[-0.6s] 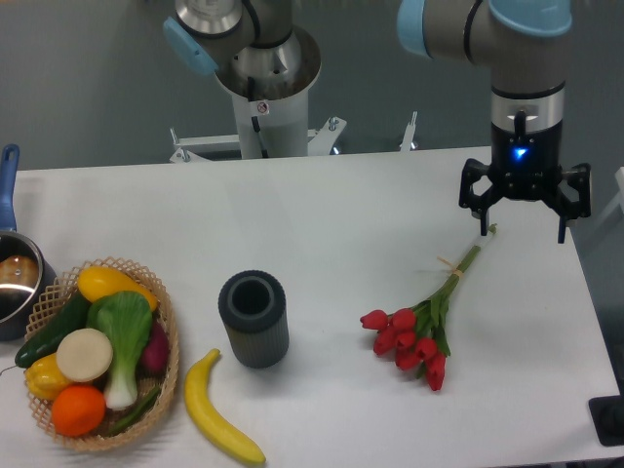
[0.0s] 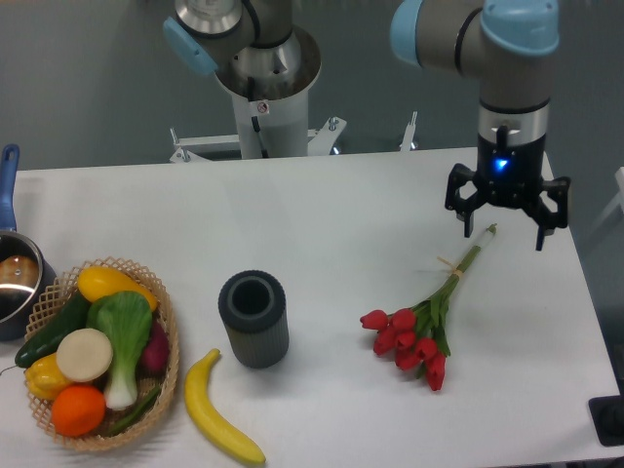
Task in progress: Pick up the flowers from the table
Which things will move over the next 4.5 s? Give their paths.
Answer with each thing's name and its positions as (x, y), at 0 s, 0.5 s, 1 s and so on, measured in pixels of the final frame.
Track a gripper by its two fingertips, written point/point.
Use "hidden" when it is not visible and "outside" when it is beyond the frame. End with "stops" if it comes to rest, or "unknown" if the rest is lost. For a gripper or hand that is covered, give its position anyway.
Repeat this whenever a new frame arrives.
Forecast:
red tulip bouquet: (426, 316) (426, 316) (426, 316) (426, 316) (426, 316) (426, 316) (426, 316) (425, 316) (428, 317) (439, 322)
gripper: (539, 243)/(473, 232) (500, 277)/(442, 262) (501, 289)/(447, 269) (493, 291)/(448, 262) (494, 306)/(449, 277) (483, 309)/(439, 279) (467, 303)/(426, 273) (454, 299)/(429, 282) (452, 297)/(443, 290) (463, 309)/(451, 302)

